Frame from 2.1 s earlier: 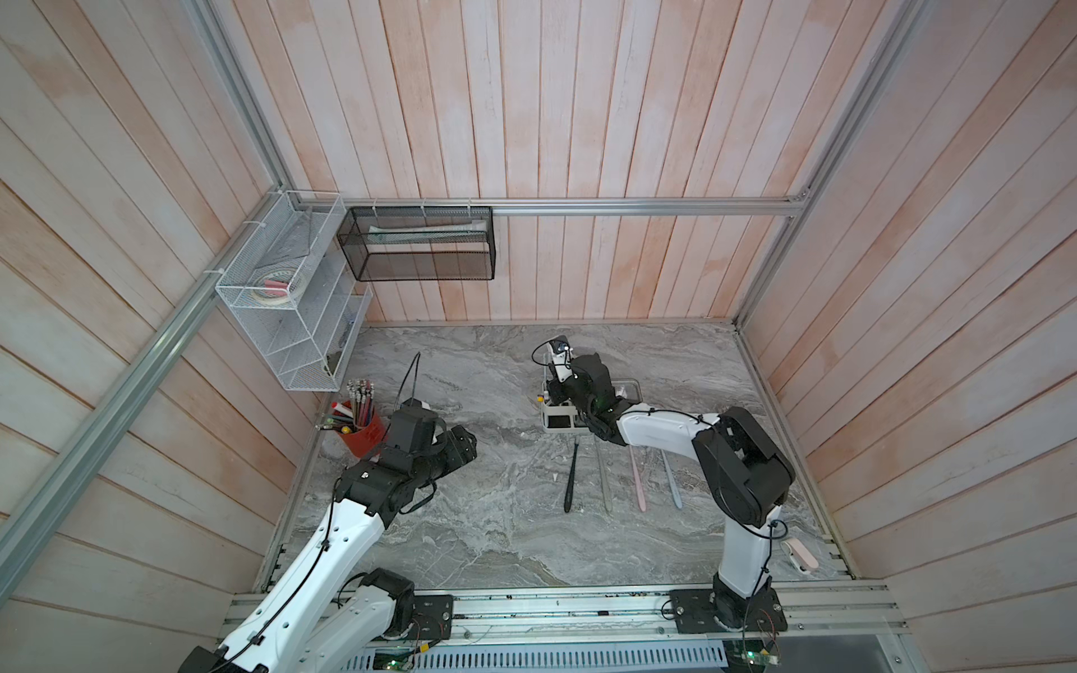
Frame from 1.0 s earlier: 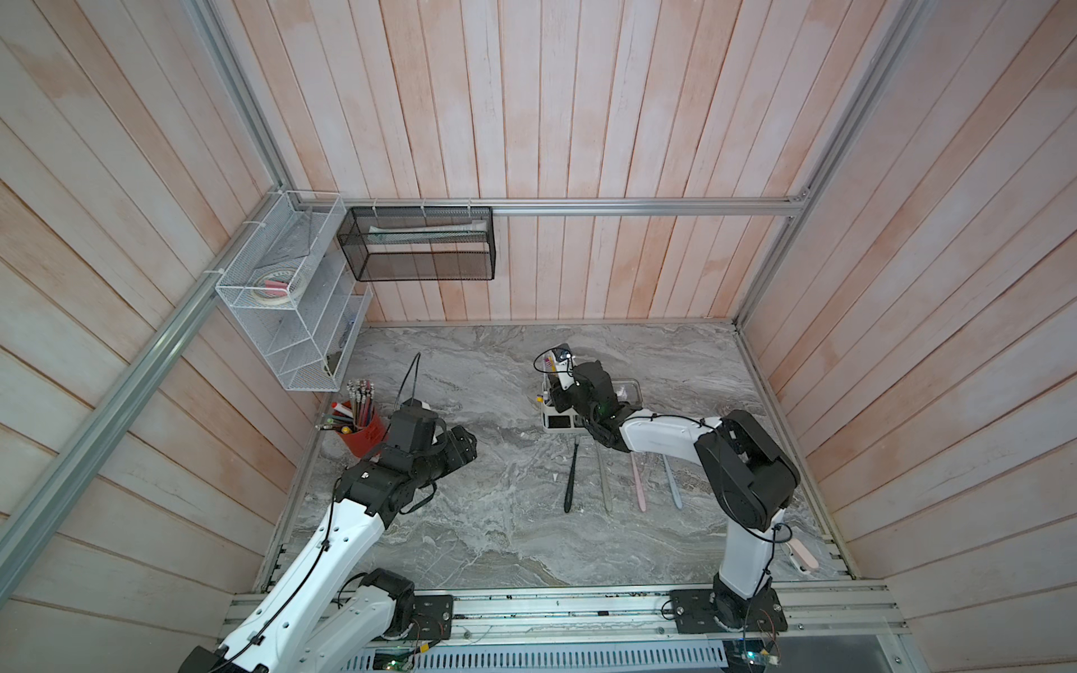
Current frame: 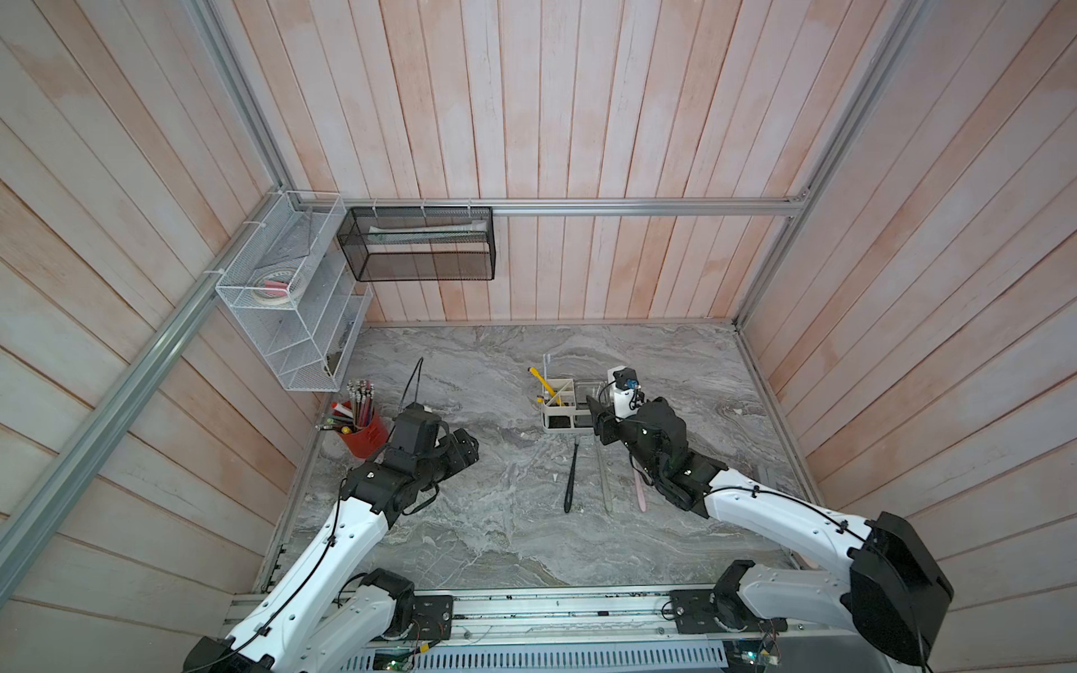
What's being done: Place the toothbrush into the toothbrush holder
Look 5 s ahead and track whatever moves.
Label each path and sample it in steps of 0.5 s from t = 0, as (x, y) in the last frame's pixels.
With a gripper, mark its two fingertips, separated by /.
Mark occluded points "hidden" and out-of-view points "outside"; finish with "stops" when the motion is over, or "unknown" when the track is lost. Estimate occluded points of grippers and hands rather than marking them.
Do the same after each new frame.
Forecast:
light blue toothbrush: hidden (670, 476) (670, 476) (670, 476) (670, 476) (669, 476) (668, 476) (665, 468) (616, 454) (588, 450) (582, 453)
robot's left gripper: (446, 462)/(477, 443) (445, 463)/(477, 445) (447, 469)/(479, 451) (454, 471)/(487, 453) (457, 470)/(490, 452) (459, 471)/(492, 453) (459, 474)/(492, 456) (470, 464)/(503, 445) (520, 406)/(547, 388) (554, 404)/(579, 387) (566, 413)/(580, 403)
robot's right gripper: (587, 398)/(613, 388) (618, 430)/(646, 429) (660, 446)/(684, 449) (655, 456)/(676, 457) (658, 464)/(680, 467) (658, 473)/(676, 476) (663, 470)/(669, 472) (671, 456)/(676, 458) (611, 442)/(616, 441) (582, 445)/(586, 444) (575, 446)/(579, 445)

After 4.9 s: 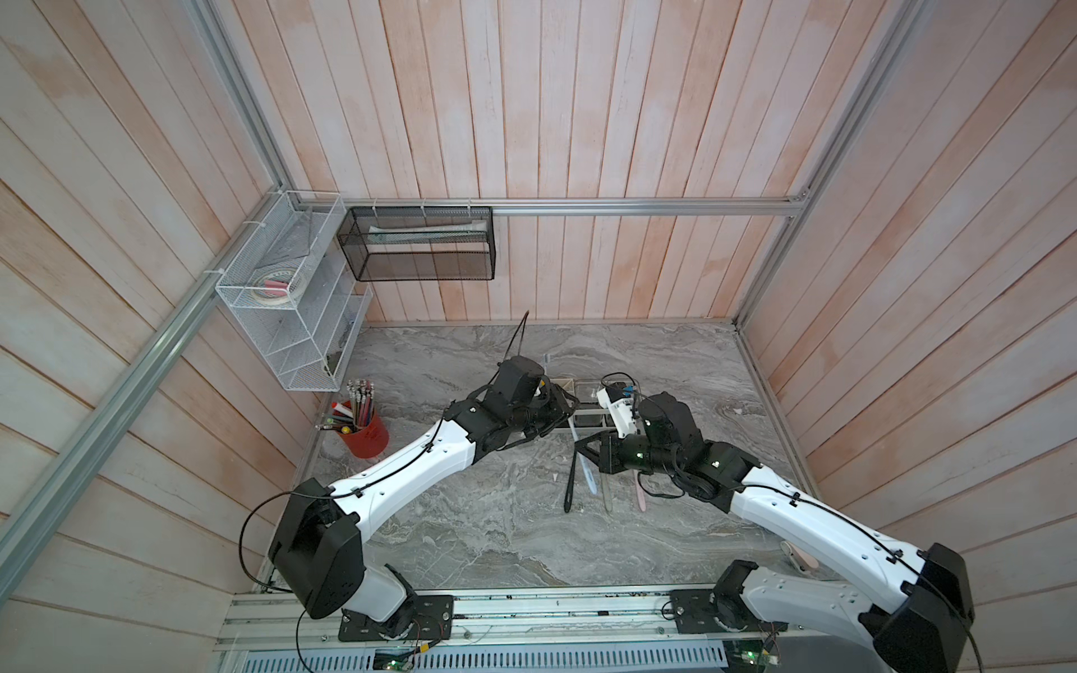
robot's left gripper: (565, 414)/(579, 403) (568, 409)/(574, 405) (567, 409)/(569, 408) (565, 393)/(567, 392) (544, 354)/(546, 354) (556, 312)/(559, 312) (556, 313)/(558, 313) (555, 325)/(557, 325) (555, 337)/(558, 337) (554, 346)/(557, 346) (553, 351)/(557, 351)
robot's right gripper: (576, 446)/(580, 445) (574, 448)/(577, 447) (574, 448)/(577, 447) (580, 447)/(604, 440) (645, 437)/(675, 420) (636, 453)/(665, 433) (633, 456)/(662, 435) stops

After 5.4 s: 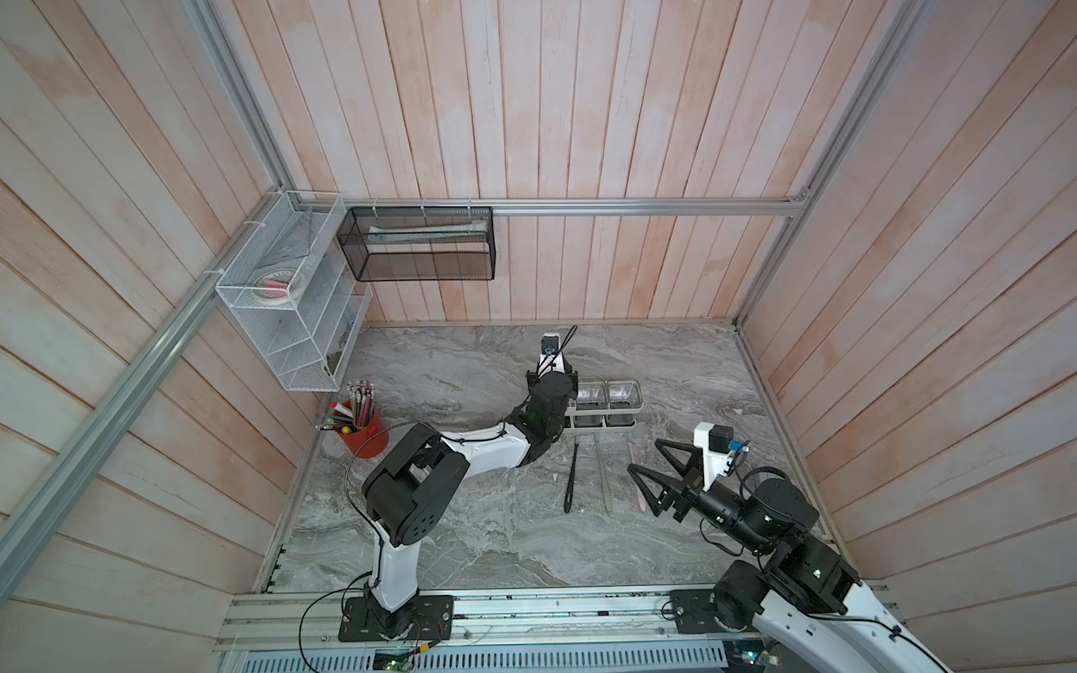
pink toothbrush: (638, 476) (638, 476) (638, 476) (638, 476) (638, 476) (638, 477) (638, 478) (630, 457) (593, 469) (584, 470) (582, 469)
robot's left gripper: (552, 352)/(561, 352) (551, 352)/(563, 352) (547, 328)/(585, 330) (517, 322)/(564, 316) (481, 391)/(527, 379) (474, 416)/(519, 404) (480, 420)/(525, 408) (498, 426)/(541, 413) (533, 426)/(569, 408) (558, 431)/(578, 419) (566, 430)/(574, 425)
robot's right gripper: (630, 465)/(655, 442) (631, 466)/(656, 442) (627, 455)/(662, 449) (633, 457)/(663, 459) (633, 476)/(654, 475) (632, 480)/(644, 479) (633, 479)/(639, 479) (627, 460)/(632, 459) (589, 476)/(594, 473) (582, 475)/(586, 473) (576, 472)/(579, 470)

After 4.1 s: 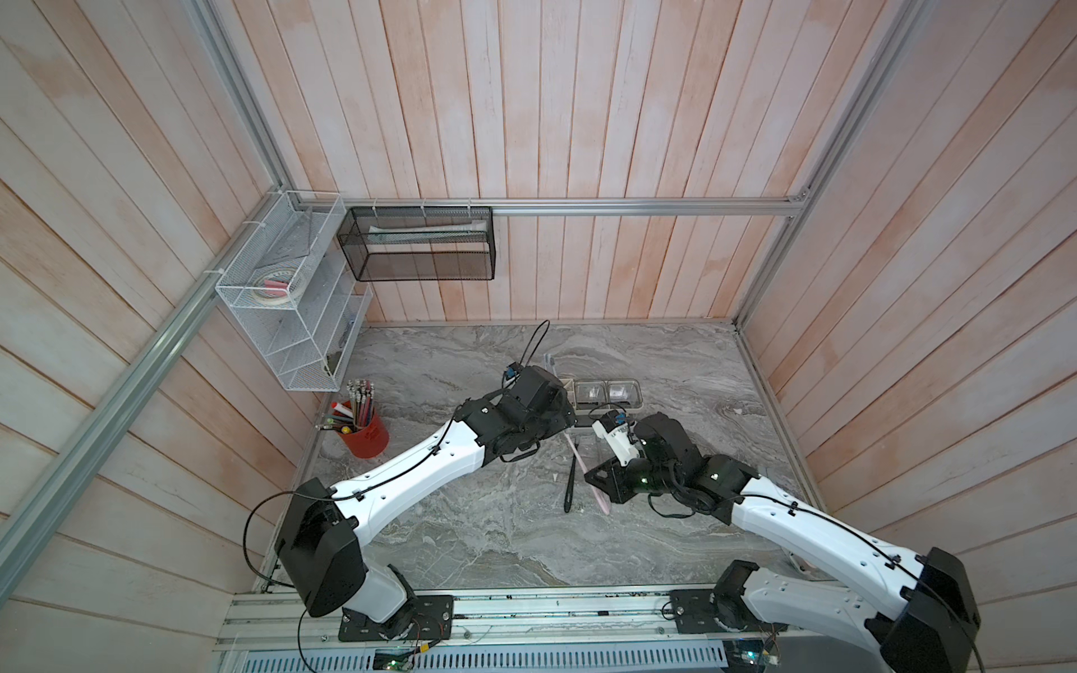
pink toothbrush: (586, 471) (584, 470) (582, 469) (581, 466) (580, 445) (570, 395) hidden hidden hidden hidden hidden
robot's left gripper: (539, 427)/(572, 410) (559, 433)/(579, 420) (566, 431)/(574, 426) (567, 430)/(569, 429) (563, 408)/(566, 407) (568, 348)/(571, 348) (568, 323)/(571, 323) (566, 322)/(569, 322) (566, 330)/(569, 330) (570, 343)/(573, 343) (567, 349)/(583, 350)
robot's right gripper: (586, 478)/(590, 475) (581, 473)/(585, 471) (576, 471)/(580, 469) (577, 468)/(581, 466) (585, 455)/(606, 447) (627, 448)/(658, 433) (631, 455)/(661, 437) (629, 459)/(659, 440) stops

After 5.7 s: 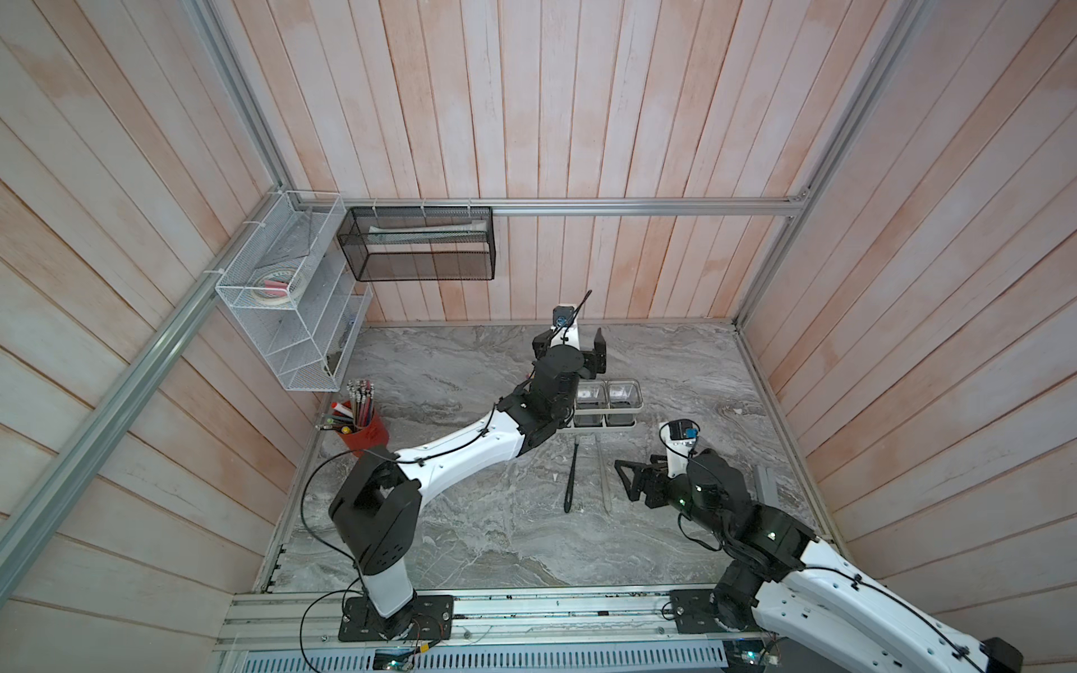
grey-green toothbrush: (602, 476) (602, 476) (602, 476) (586, 481) (571, 487) (567, 488) (567, 488) (567, 488) (567, 488) (579, 488) (581, 488)
robot's left gripper: (557, 328)/(599, 331) (495, 361)/(538, 351) (472, 411)/(513, 398) (472, 421)/(512, 407) (477, 423)/(516, 409) (475, 422)/(514, 408) (473, 424)/(512, 410) (471, 427)/(510, 412) stops
robot's right gripper: (617, 463)/(651, 458) (601, 484)/(624, 481) (600, 494)/(617, 492) (604, 489)/(609, 489) (613, 484)/(615, 484) (601, 468)/(619, 466) (585, 460)/(602, 460) (582, 460)/(596, 460) (586, 460)/(599, 461) stops

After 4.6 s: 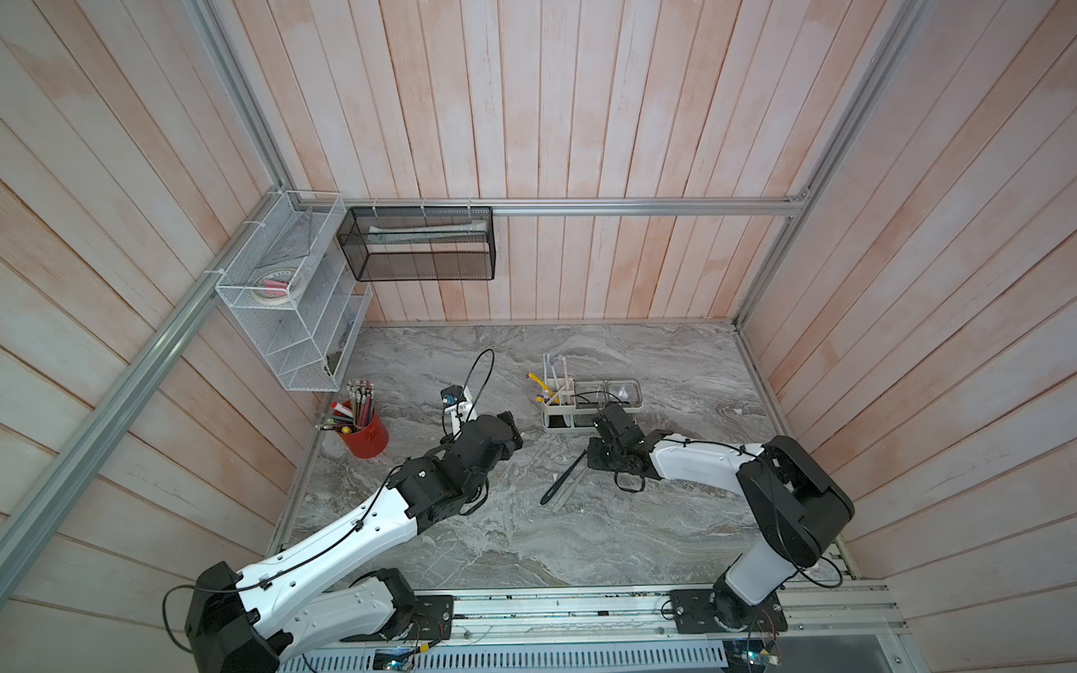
grey-green toothbrush: (581, 488) (581, 488) (581, 488) (581, 488) (581, 488) (584, 489) (595, 494) (592, 483) (583, 458) (578, 440) (576, 435)
robot's left gripper: (472, 430)/(510, 416) (473, 434)/(511, 420) (473, 435)/(511, 420) (472, 438)/(510, 422) (469, 438)/(506, 422) (468, 439)/(505, 423) (469, 440)/(506, 423) (482, 445)/(518, 429) (519, 444)/(553, 427) (544, 451)/(572, 441) (543, 456)/(566, 444)
robot's right gripper: (591, 455)/(602, 457) (591, 454)/(598, 454) (590, 460)/(602, 461) (583, 455)/(598, 457) (587, 455)/(599, 456) (590, 455)/(598, 456) (591, 456)/(596, 457) (589, 446)/(592, 446) (584, 454)/(586, 453) (585, 439)/(587, 438) (587, 440)/(599, 436)

